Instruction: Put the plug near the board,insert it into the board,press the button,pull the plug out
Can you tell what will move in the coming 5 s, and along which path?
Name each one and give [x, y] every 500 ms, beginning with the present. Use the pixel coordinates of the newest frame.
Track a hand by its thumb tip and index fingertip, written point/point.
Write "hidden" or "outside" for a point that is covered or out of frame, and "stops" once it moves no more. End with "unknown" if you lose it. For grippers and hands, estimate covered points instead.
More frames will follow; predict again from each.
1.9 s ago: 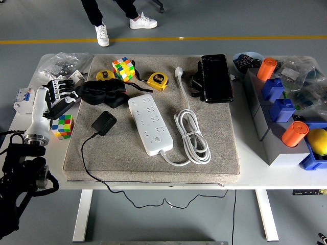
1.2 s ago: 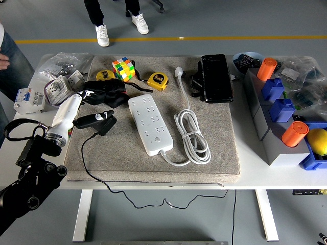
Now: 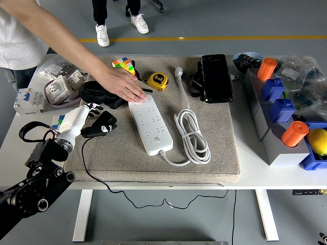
black power adapter plug: [104, 123] [104, 123] [105, 121] [114, 117] [130, 115] [134, 118] [133, 120] [132, 122] stops
left robot hand: [117, 126]/[103, 109] [114, 128]/[104, 112] [113, 126]/[105, 109] [122, 123]/[114, 104] [136, 123]/[129, 102] [140, 126]/[134, 105] [139, 128]/[134, 107] [137, 129]/[133, 109] [136, 130]/[132, 109] [140, 132]/[136, 110] [142, 122]/[136, 100]

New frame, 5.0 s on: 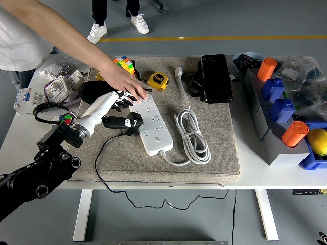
black power adapter plug: [131, 124] [131, 124] [131, 124] [131, 123] [132, 122] [134, 121] [134, 122] [134, 122] [135, 122] [137, 120] [138, 120]
left robot hand: [142, 122]/[136, 100] [140, 122]/[131, 100] [140, 126]/[135, 113] [139, 128]/[135, 115] [144, 127]/[139, 112] [150, 126]/[145, 110] [152, 123]/[146, 107] [149, 127]/[143, 110] [150, 130]/[143, 112] [155, 129]/[148, 112] [157, 129]/[151, 111]
human hand on the right: outside outside outside outside outside outside [55, 7]/[60, 9] outside [67, 0]/[72, 3] outside outside

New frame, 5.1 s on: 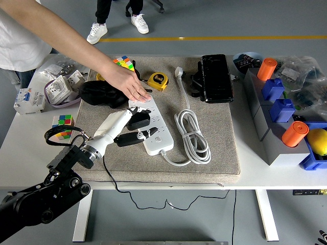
left robot hand: [157, 129]/[151, 111] [166, 123]/[160, 105] [163, 148]/[166, 131] [154, 163]/[161, 136] [153, 165]/[160, 139] [151, 164]/[158, 139] [154, 153]/[160, 129] [150, 123]/[150, 109] [130, 100]/[126, 93] [116, 93]/[113, 89] [113, 93]/[110, 88]

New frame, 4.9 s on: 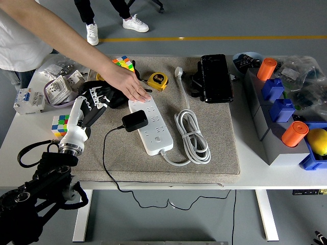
black power adapter plug: [135, 121] [135, 121] [135, 121] [135, 121] [135, 121] [135, 121] [135, 121] [135, 120] [134, 115] [121, 114] [110, 120]
left robot hand: [112, 92]/[109, 88] [116, 96]/[112, 88] [133, 106]/[125, 93] [141, 117]/[134, 98] [143, 122]/[135, 103] [147, 128]/[138, 107] [148, 128]/[138, 110] [146, 127]/[138, 108] [144, 121]/[137, 102] [131, 119]/[122, 100] [120, 124]/[111, 106]

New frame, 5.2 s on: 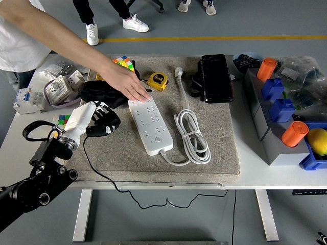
left robot hand: [118, 126]/[110, 110] [117, 126]/[108, 108] [113, 115]/[102, 95] [100, 97]/[86, 84] [85, 93]/[74, 83] [66, 86]/[57, 82] [55, 82]/[49, 80] [52, 81]/[47, 80] [52, 84]/[47, 83] [55, 93]/[50, 92] [58, 100]/[53, 99]
right robot hand: [317, 240]/[318, 232] [317, 240]/[318, 232] [316, 239]/[318, 231] [316, 240]/[318, 232] [315, 240]/[317, 232] [315, 239]/[317, 231] [314, 239]/[316, 231] [313, 240]/[315, 231] [313, 241]/[314, 233] [313, 243]/[314, 238] outside
human hand on the left: [138, 82]/[150, 97] [41, 40]/[47, 48] outside outside outside outside outside outside outside outside outside

